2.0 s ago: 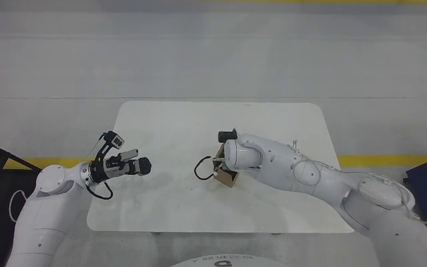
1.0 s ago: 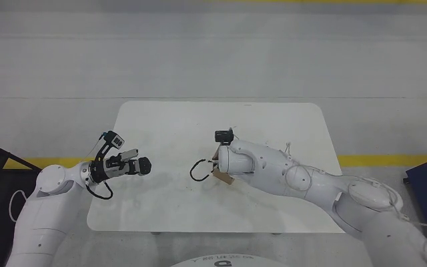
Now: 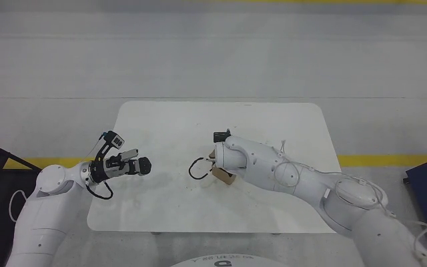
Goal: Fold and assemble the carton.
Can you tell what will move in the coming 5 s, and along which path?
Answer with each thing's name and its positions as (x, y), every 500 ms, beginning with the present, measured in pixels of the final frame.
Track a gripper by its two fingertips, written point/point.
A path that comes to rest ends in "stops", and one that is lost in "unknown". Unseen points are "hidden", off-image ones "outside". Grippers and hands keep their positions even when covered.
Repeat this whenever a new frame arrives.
robot's right gripper: (225, 167)/(225, 167) (225, 168)/(225, 168) (220, 161)/(220, 161) (223, 145)/(223, 145) (234, 146)/(234, 146) (230, 150)/(230, 150) (229, 143)/(230, 143) (222, 150)/(222, 150) (233, 139)/(233, 139) (220, 152)/(220, 152) (220, 154)/(220, 154)

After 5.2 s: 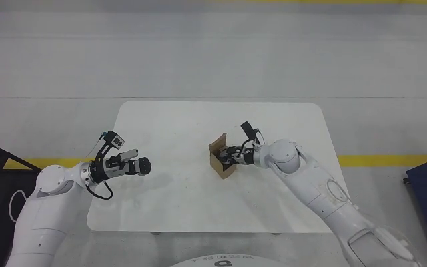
robot's left gripper: (151, 164)/(137, 151) (151, 164)/(137, 151) (151, 164)/(137, 151) (151, 164)/(137, 151) (151, 164)/(137, 151) (151, 164)/(137, 151) (151, 164)/(137, 151) (173, 166)/(171, 156) (183, 155)/(173, 139) stops

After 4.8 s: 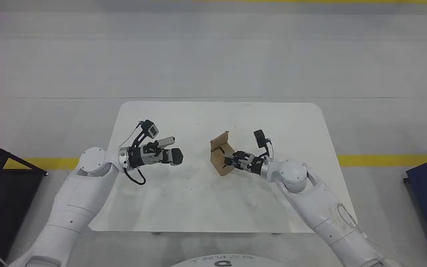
brown cardboard carton: (223, 156) (223, 156) (223, 156) (223, 156) (223, 156) (219, 156) (212, 156) stops
robot's left gripper: (183, 156)/(173, 139) (179, 147)/(175, 139) (191, 138)/(208, 154) (206, 127)/(224, 146) (214, 132)/(222, 140) (208, 134)/(213, 138) (197, 138)/(199, 140) (196, 145)/(204, 148) (199, 145)/(208, 150) stops
robot's right gripper: (223, 151)/(226, 157) (223, 151)/(227, 158) (223, 151)/(227, 158) (223, 151)/(227, 158) (223, 151)/(227, 158) (224, 150)/(227, 156) (221, 155)/(226, 164) (215, 154)/(221, 163) (213, 150)/(219, 160) (215, 146)/(223, 158) (213, 140)/(216, 150)

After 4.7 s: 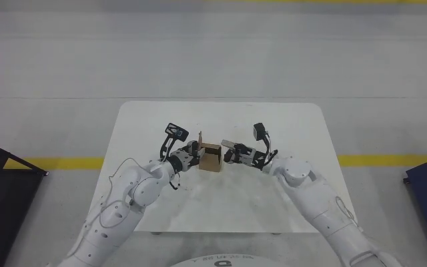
robot's left gripper: (199, 145)/(208, 150) (195, 144)/(206, 149) (194, 142)/(211, 153) (152, 147)/(176, 152) (173, 143)/(197, 151) (182, 145)/(206, 154) (186, 144)/(206, 153) (184, 143)/(208, 153) (183, 141)/(207, 152) (186, 133)/(209, 147) (192, 132)/(212, 145)
robot's right gripper: (223, 140)/(226, 154) (211, 135)/(216, 151) (213, 134)/(219, 154) (212, 135)/(217, 154) (209, 137)/(215, 156) (209, 139)/(215, 156) (219, 139)/(222, 156) (222, 142)/(227, 158) (216, 148)/(222, 159) (218, 147)/(224, 160) (211, 151)/(219, 163)

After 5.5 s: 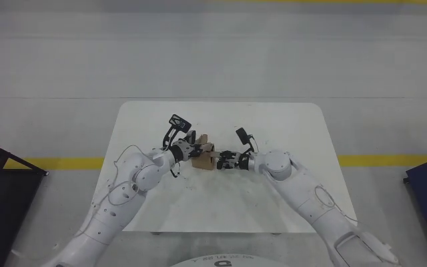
brown cardboard carton: (204, 154) (205, 156) (205, 158) stops
robot's left gripper: (195, 134)/(213, 146) (204, 140)/(204, 140) (202, 141)/(202, 141) (189, 135)/(202, 141) (167, 146)/(189, 151) (182, 150)/(205, 159) (180, 147)/(202, 155) (182, 147)/(202, 154) (184, 147)/(203, 154) stops
robot's right gripper: (210, 152)/(218, 162) (209, 152)/(218, 162) (209, 152)/(218, 163) (209, 153)/(218, 163) (209, 153)/(217, 163) (209, 153)/(217, 163) (221, 146)/(226, 158) (218, 153)/(224, 163) (217, 153)/(224, 164) (215, 155)/(223, 166) (213, 155)/(222, 166)

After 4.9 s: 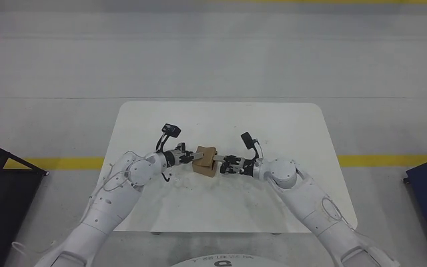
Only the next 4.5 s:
robot's right gripper: (213, 155)/(222, 166) (216, 154)/(224, 166) (215, 155)/(223, 166) (213, 158)/(220, 165) (213, 154)/(220, 162) (212, 151)/(218, 158) (214, 150)/(219, 157) (215, 148)/(219, 154) (216, 149)/(219, 153) (218, 143)/(223, 151)

